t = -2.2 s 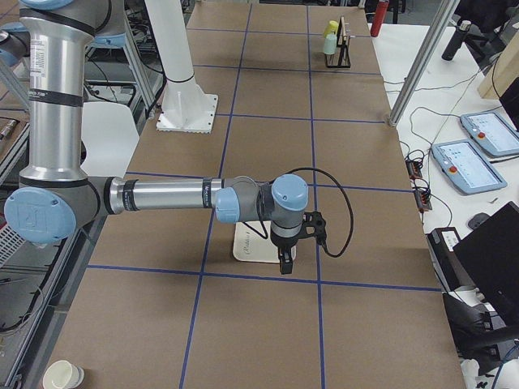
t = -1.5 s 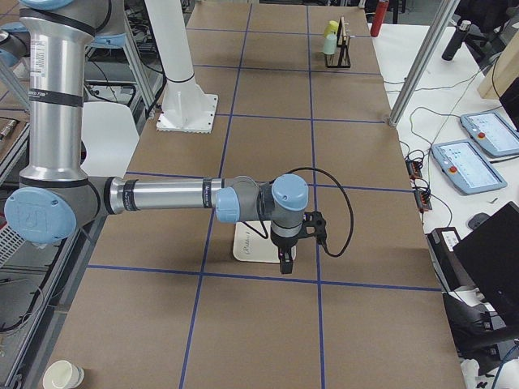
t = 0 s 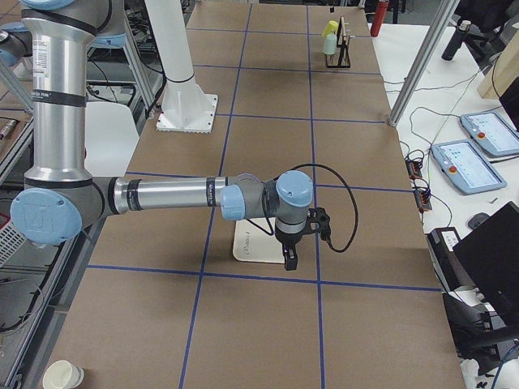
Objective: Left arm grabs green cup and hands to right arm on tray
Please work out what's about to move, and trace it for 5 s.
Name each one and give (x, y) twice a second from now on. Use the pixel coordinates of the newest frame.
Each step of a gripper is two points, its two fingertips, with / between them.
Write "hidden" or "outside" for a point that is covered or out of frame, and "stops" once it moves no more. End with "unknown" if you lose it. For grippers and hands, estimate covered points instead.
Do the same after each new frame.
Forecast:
pale green cup: (330, 44) (330, 44) (330, 44) (330, 44) (330, 44) (330, 44) (330, 43) (330, 41) (329, 32) (328, 24) (327, 19)
robot's left gripper: (333, 8)/(330, 14) (341, 21)/(338, 28) (337, 32)/(335, 41) (332, 35)/(330, 44) (330, 38)/(328, 47) (329, 38)/(327, 47) (329, 40)/(328, 46) (330, 35)/(329, 42) (327, 21)/(325, 27) (327, 13)/(325, 19) (324, 16)/(323, 21)
robot's right gripper: (284, 239)/(288, 266) (283, 240)/(288, 266) (283, 239)/(288, 266) (284, 239)/(288, 266) (284, 239)/(288, 266) (284, 239)/(288, 266) (284, 239)/(288, 266) (284, 239)/(288, 266) (284, 239)/(288, 266) (287, 234)/(292, 260) (296, 209)/(301, 235)

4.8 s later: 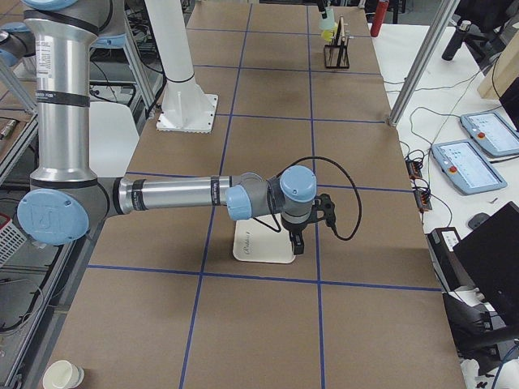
pale green cup: (327, 19) (326, 20) (319, 27) (304, 35) (286, 41) (278, 38) (270, 34) (274, 24) (273, 23) stops
robot's left gripper: (325, 15)/(323, 20) (323, 18)/(325, 20) (317, 26)/(319, 24) (300, 36)/(303, 30) (283, 43)/(287, 35) (274, 47)/(278, 38) (268, 40)/(274, 30) (268, 28)/(276, 16) (269, 26)/(278, 13) (267, 30)/(276, 17) (265, 34)/(274, 22)
robot's right gripper: (291, 219)/(297, 245) (309, 189)/(311, 215) (319, 147)/(316, 173) (314, 109)/(311, 134) (304, 79)/(302, 105) (287, 55)/(288, 81) (280, 34)/(280, 60) (274, 23)/(275, 48) (273, 19)/(272, 45) (277, 13)/(274, 39) (279, 7)/(276, 33)

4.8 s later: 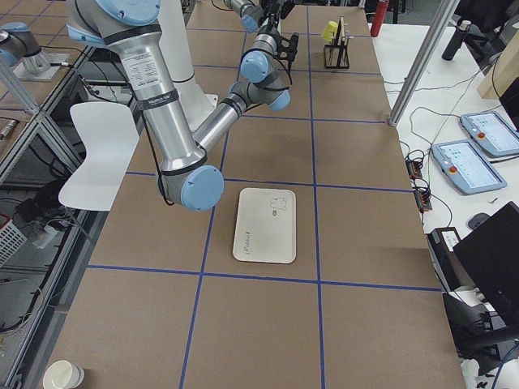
pale green cup: (270, 22) (270, 22) (269, 21) (269, 21) (269, 21) (270, 21) (272, 26) (276, 36) (288, 55) (296, 78) (301, 103)
robot's left gripper: (266, 33)/(274, 21) (264, 32)/(273, 20) (264, 31)/(272, 19) (264, 31)/(272, 18) (264, 31)/(272, 18) (263, 31)/(272, 18) (264, 30)/(273, 13) (266, 32)/(275, 13) (272, 40)/(279, 25) (285, 47)/(290, 39) (297, 46)/(299, 45)
robot's right gripper: (279, 9)/(275, 34) (279, 7)/(275, 32) (279, 7)/(275, 32) (279, 8)/(275, 30) (278, 10)/(276, 23) (278, 11)/(276, 23) (274, 21)/(274, 22) (275, 28)/(275, 28) (288, 43)/(288, 43) (300, 71)/(300, 72) (305, 96)/(305, 96)

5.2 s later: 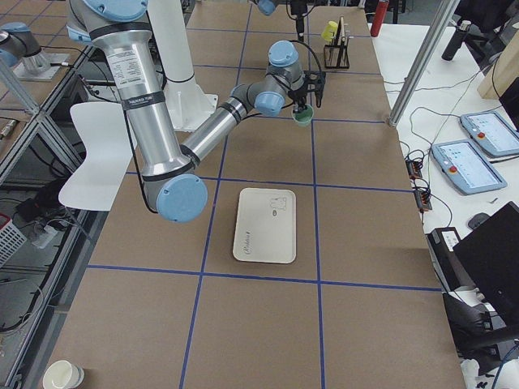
pale green cup: (302, 114) (301, 136) (296, 159) (290, 183) (284, 207) (279, 213) (274, 218) (274, 218) (274, 218) (274, 218) hidden
robot's left gripper: (299, 43)/(300, 44) (306, 30)/(303, 36) (307, 14)/(302, 22) outside/(300, 5) outside outside/(297, 0) outside/(296, 0) outside/(296, 1) outside/(294, 2) outside/(289, 3) outside
robot's right gripper: (305, 107)/(305, 107) (301, 130)/(301, 130) (296, 148)/(296, 149) (288, 175)/(288, 175) (284, 200)/(284, 201) (279, 207)/(279, 208) (274, 208)/(275, 211) (275, 199)/(277, 216) (277, 202)/(282, 224) (278, 228)/(286, 253) (270, 255)/(279, 283)

